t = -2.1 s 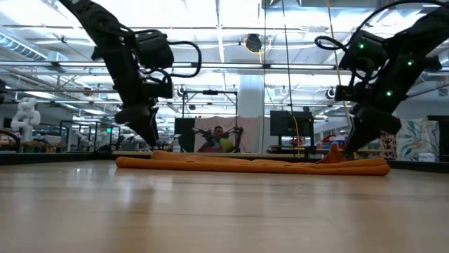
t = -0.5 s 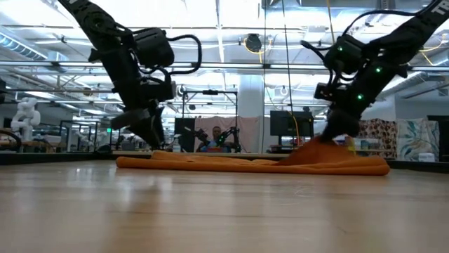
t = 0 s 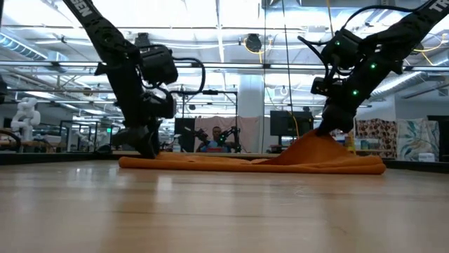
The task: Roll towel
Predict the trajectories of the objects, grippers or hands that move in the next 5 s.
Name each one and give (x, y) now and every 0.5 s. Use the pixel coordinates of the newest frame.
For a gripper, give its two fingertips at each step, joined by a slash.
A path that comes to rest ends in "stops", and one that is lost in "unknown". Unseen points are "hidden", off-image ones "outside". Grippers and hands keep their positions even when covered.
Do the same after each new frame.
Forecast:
orange towel: (254, 162) (254, 162) (254, 162) (249, 157) (245, 148) (244, 134) (244, 130) (244, 139) (244, 152) (244, 156) (245, 160)
robot's left gripper: (158, 153)/(153, 160) (159, 157)/(156, 164) (159, 160)/(158, 162) (156, 142)/(156, 142) (144, 91)/(144, 91) (142, 45)/(142, 45) (125, 20)/(124, 19) (137, 60)/(137, 60) (148, 109)/(148, 109) (147, 123)/(147, 123) (152, 136)/(152, 136)
robot's right gripper: (317, 135)/(317, 134) (317, 138)/(317, 138) (318, 140)/(318, 140) (314, 141)/(314, 141) (316, 111)/(316, 111) (325, 58)/(325, 58) (349, 36)/(349, 36) (339, 75)/(339, 75) (332, 117)/(332, 117) (327, 128)/(327, 128) (326, 135)/(326, 135)

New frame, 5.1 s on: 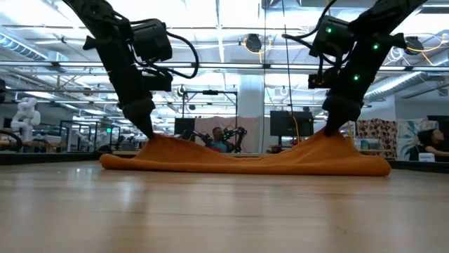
orange towel: (246, 161) (247, 158) (250, 154) (250, 155) (250, 152) (249, 150) (249, 150) (249, 160) (249, 163) stops
robot's left gripper: (151, 135)/(152, 136) (154, 121)/(154, 122) (153, 133)/(153, 133) (151, 128)/(151, 128) (153, 117)/(154, 117) (153, 114)/(154, 114) (154, 117)/(154, 117) (158, 116)/(160, 117) (155, 123)/(158, 125) (178, 122)/(181, 120) (152, 163)/(153, 166)
robot's right gripper: (326, 134)/(326, 134) (325, 123)/(325, 123) (322, 124)/(322, 124) (315, 121)/(315, 121) (315, 116)/(315, 116) (318, 118)/(318, 118) (316, 118)/(316, 118) (316, 119)/(317, 116) (312, 122)/(314, 120) (294, 125)/(295, 127) (320, 160)/(320, 160)

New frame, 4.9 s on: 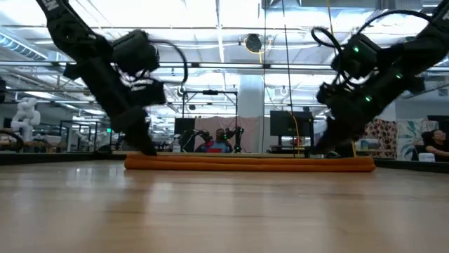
orange towel: (249, 163) (248, 165) (247, 166) (246, 167) (245, 167) (246, 167) (248, 168) (250, 169) (253, 169) (255, 169) (258, 171)
robot's left gripper: (156, 158)/(157, 160) (144, 151)/(143, 154) (174, 144)/(173, 144) (147, 173)/(144, 177) (153, 139)/(151, 139) (143, 160)/(142, 162) (144, 163)/(144, 170) (152, 141)/(152, 148) (152, 140)/(155, 141) (136, 157)/(140, 162) (158, 156)/(162, 162)
robot's right gripper: (313, 154)/(314, 154) (332, 170)/(332, 170) (295, 125)/(295, 125) (304, 180)/(304, 180) (269, 136)/(269, 136) (277, 149)/(277, 149) (272, 176)/(272, 176) (246, 125)/(246, 125) (232, 127)/(232, 127) (236, 165)/(236, 165) (249, 172)/(249, 172)

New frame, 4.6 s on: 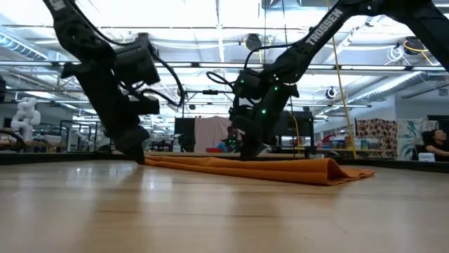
orange towel: (256, 169) (258, 172) (261, 173) (261, 173) (251, 173) (241, 172) (228, 172) (212, 171) stops
robot's left gripper: (139, 157)/(144, 163) (158, 151)/(161, 158) (161, 148)/(162, 149) (169, 162)/(171, 166) (171, 156)/(174, 161) (171, 152)/(175, 156) (168, 158)/(171, 162) (163, 158)/(166, 163) (169, 144)/(169, 144) (163, 111)/(153, 106) (141, 94)/(92, 78)
robot's right gripper: (245, 169)/(245, 169) (251, 166)/(251, 166) (284, 146)/(284, 146) (316, 170)/(316, 170) (298, 182)/(298, 182) (275, 163)/(275, 163) (301, 183)/(301, 183) (288, 171)/(288, 171) (319, 138)/(319, 138) (316, 107)/(316, 107) (296, 128)/(290, 131)

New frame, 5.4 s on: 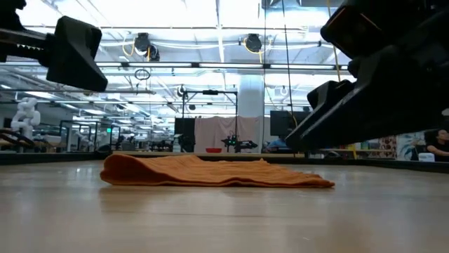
orange towel: (212, 171) (212, 171) (212, 171) (212, 171) (212, 171) (215, 171) (217, 171) (218, 172) (220, 172) (221, 174) (220, 165)
robot's left gripper: (104, 86)/outside (126, 143)/(70, 171) (129, 147)/(79, 172) (126, 155)/(78, 187) (143, 158)/(101, 186) (122, 184)/(109, 190) (124, 182)/(122, 183) (129, 179)/(128, 180) (129, 179)/(128, 179) (113, 182)/(111, 182) (106, 157)/(104, 156)
robot's right gripper: (302, 146)/(287, 147) (297, 181)/(283, 179) (309, 139)/(289, 148) (302, 121)/(283, 133) (293, 123)/(276, 134) (290, 112)/(276, 126) (305, 169)/(293, 164) (311, 185)/(303, 178) (316, 190)/(311, 186) (323, 194)/(322, 194) (323, 153)/(323, 153)

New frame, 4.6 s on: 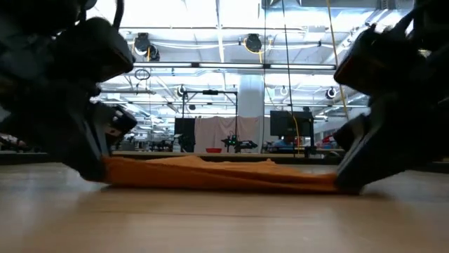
orange towel: (220, 174) (220, 163) (213, 156) (211, 145) (209, 130) (211, 134) (215, 122) (221, 125) (224, 137) (223, 140) (220, 143)
robot's left gripper: (101, 178)/(98, 178) (109, 130)/(107, 128) (97, 107)/(95, 105) (39, 57)/(34, 54) (17, 95)/(11, 92) (29, 108)/(24, 106) (40, 65)/(35, 61) (149, 69)/(147, 68) (174, 98)/(174, 98) (173, 89)/(172, 89) (179, 98)/(179, 99)
robot's right gripper: (335, 187)/(335, 187) (321, 143)/(321, 144) (325, 139)/(325, 139) (357, 94)/(356, 94) (380, 96)/(379, 97) (377, 125)/(377, 126) (370, 89)/(369, 89) (292, 79)/(292, 79) (269, 97)/(269, 97) (265, 97)/(265, 97) (258, 104)/(258, 103)

